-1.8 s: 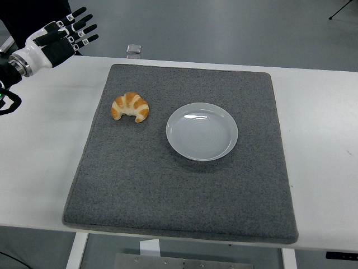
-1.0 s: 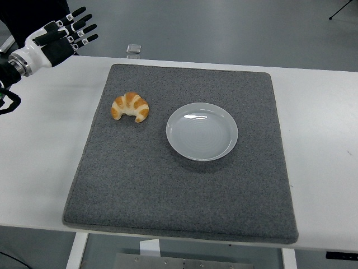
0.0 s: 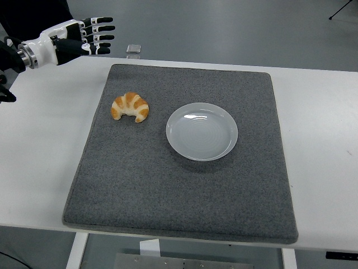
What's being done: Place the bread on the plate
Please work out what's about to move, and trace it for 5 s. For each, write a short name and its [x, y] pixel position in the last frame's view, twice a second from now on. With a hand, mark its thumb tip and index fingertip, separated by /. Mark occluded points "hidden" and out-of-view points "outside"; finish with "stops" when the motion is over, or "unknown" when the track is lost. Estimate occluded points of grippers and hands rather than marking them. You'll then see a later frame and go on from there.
croissant bread: [130, 106] [130, 106] [130, 106] [130, 106] [130, 106] [130, 106] [130, 106] [130, 106] [130, 106] [129, 108] [130, 71]
black and white robot hand: [109, 51]/[112, 20] [125, 78]/[136, 38] [123, 93]/[139, 53] [120, 100]/[140, 62] [120, 104]/[143, 67] [121, 111]/[145, 76] [126, 118]/[150, 84] [130, 122]/[154, 90] [130, 124]/[153, 93] [134, 120]/[149, 104] [136, 82]/[151, 68]

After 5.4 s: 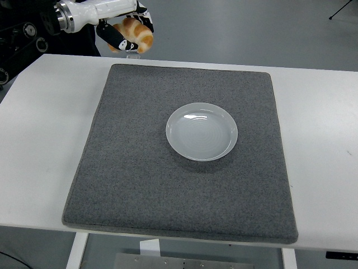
croissant bread: [131, 35] [170, 38] [190, 77] [189, 112] [189, 120] [190, 126] [192, 128] stops
black and white robot hand: [138, 47]/[153, 31] [175, 51]/[194, 36] [194, 89]/[214, 77] [192, 121]/[210, 111] [193, 130]/[209, 120] [194, 136]/[211, 125] [196, 141]/[225, 112] [190, 117]/[212, 72] [168, 81]/[174, 35] [132, 52]/[134, 18] [100, 32]/[102, 9]

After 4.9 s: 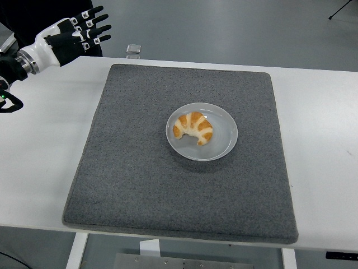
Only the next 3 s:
black and white robot hand: [101, 31]/[102, 7] [96, 32]/[100, 15] [97, 33]/[100, 16] [96, 34]/[100, 18] [97, 34]/[100, 17] [96, 34]/[100, 17] [99, 34]/[103, 17]

